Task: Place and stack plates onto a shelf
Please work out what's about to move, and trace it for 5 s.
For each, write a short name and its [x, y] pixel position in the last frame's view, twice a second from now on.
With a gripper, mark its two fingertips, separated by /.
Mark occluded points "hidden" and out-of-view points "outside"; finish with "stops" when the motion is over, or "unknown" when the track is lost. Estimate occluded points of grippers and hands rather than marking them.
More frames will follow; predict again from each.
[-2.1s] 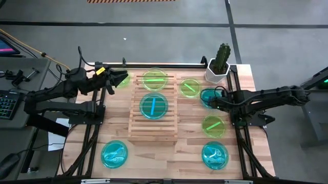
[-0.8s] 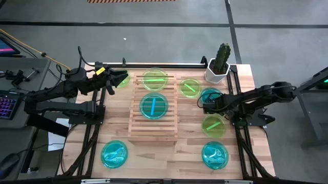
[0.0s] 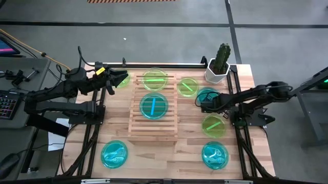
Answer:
teal translucent plate: [208, 98] [208, 98] [206, 88] [193, 81] [173, 94] [153, 107] stops
robot's left gripper: [127, 72]/[128, 74] [127, 70]/[127, 73] [127, 70]/[127, 73] [127, 70]/[127, 72] [127, 70]/[127, 72] [127, 70]/[127, 72] [127, 70]/[127, 72] [127, 70]/[127, 72] [127, 70]/[127, 72] [122, 59]/[125, 60] [115, 84]/[119, 85]
robot's right gripper: [214, 107]/[215, 108] [219, 103]/[219, 103] [220, 89]/[220, 89] [198, 79]/[198, 79] [165, 97]/[165, 97] [165, 99]/[165, 99] [164, 99]/[166, 99] [166, 91]/[172, 88] [189, 84]/[196, 80] stops

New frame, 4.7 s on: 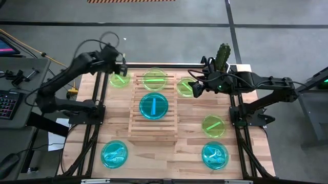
green translucent plate: [119, 78] [119, 78] [119, 78] hidden hidden hidden hidden [156, 77] [156, 79] stops
robot's left gripper: [116, 68]/[120, 69] [118, 86]/[121, 88] [121, 87]/[123, 89] [120, 87]/[123, 89] [120, 85]/[120, 85] [120, 76]/[120, 76] [124, 65]/[124, 65] [147, 76]/[147, 76] [152, 88]/[152, 88] [151, 88]/[151, 89] [153, 85]/[153, 90]

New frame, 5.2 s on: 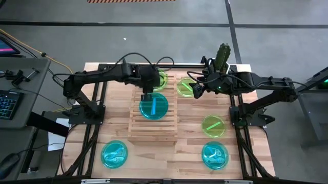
green translucent plate: [155, 79] [155, 79] [155, 79] [155, 80] [154, 83] [154, 86] stops
teal translucent plate: [154, 106] [154, 106] [154, 106] [154, 107] [154, 110] [154, 112] stops
robot's left gripper: [153, 85]/[153, 89] [154, 85]/[154, 85] [154, 87]/[154, 87] [154, 90]/[154, 90] [154, 96]/[154, 96] [155, 83]/[155, 83] [142, 83]/[142, 83] [137, 80]/[137, 80] stops
robot's right gripper: [190, 84]/[197, 79] [190, 84]/[197, 79] [190, 84]/[197, 79] [190, 84]/[197, 79] [190, 84]/[197, 79] [190, 83]/[197, 79] [191, 85]/[198, 80] [190, 86]/[197, 81] [208, 111]/[215, 107] [219, 129]/[228, 128] [219, 129]/[228, 129]

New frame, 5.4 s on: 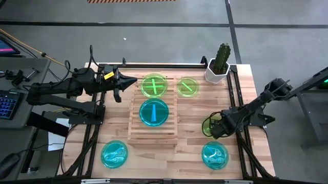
green translucent plate: [213, 126] [209, 125] [205, 123] [202, 122] [200, 122] [200, 122] [199, 122] [199, 122] [197, 120] [199, 111] [205, 93]
robot's right gripper: [219, 126]/[228, 127] [217, 128]/[226, 130] [209, 125]/[217, 127] [212, 124]/[213, 124] [214, 119]/[214, 119] [215, 113]/[215, 113] [212, 126]/[215, 127] [207, 125]/[210, 127] [208, 122]/[208, 122] [207, 117]/[207, 117] [219, 94]/[219, 94]

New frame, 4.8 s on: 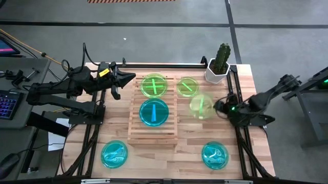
green translucent plate: [201, 106] [195, 83] [170, 80] [156, 81] [155, 82] [155, 83] stops
robot's left gripper: [135, 75]/[135, 75] [135, 75]/[135, 75] [135, 75]/[135, 75] [135, 75]/[135, 75] [135, 72]/[135, 72] [135, 72]/[135, 72] [135, 72]/[135, 72] [135, 71]/[135, 71] [135, 71]/[135, 71] [135, 72]/[135, 72] [133, 101]/[133, 105]
robot's right gripper: [213, 107]/[213, 107] [211, 87]/[211, 87] [180, 78]/[180, 78] [169, 81]/[169, 81] [168, 82]/[168, 82] [168, 81]/[168, 82] [166, 84]/[168, 85] [184, 80]/[186, 78] [194, 80]/[196, 76] stops

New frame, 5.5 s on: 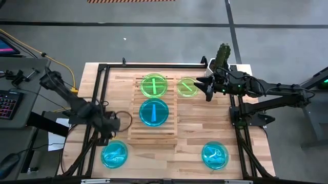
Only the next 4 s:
teal translucent plate: [114, 154] [114, 155] [114, 156] [113, 157] [112, 157] [111, 156] [122, 139] [153, 112] [154, 111]
robot's left gripper: [114, 131]/[113, 137] [115, 136]/[114, 141] [116, 140]/[115, 145] [116, 142]/[115, 145] [114, 143]/[114, 143] [109, 142]/[109, 142] [114, 127]/[114, 127] [145, 102]/[145, 102] [143, 103]/[143, 103]

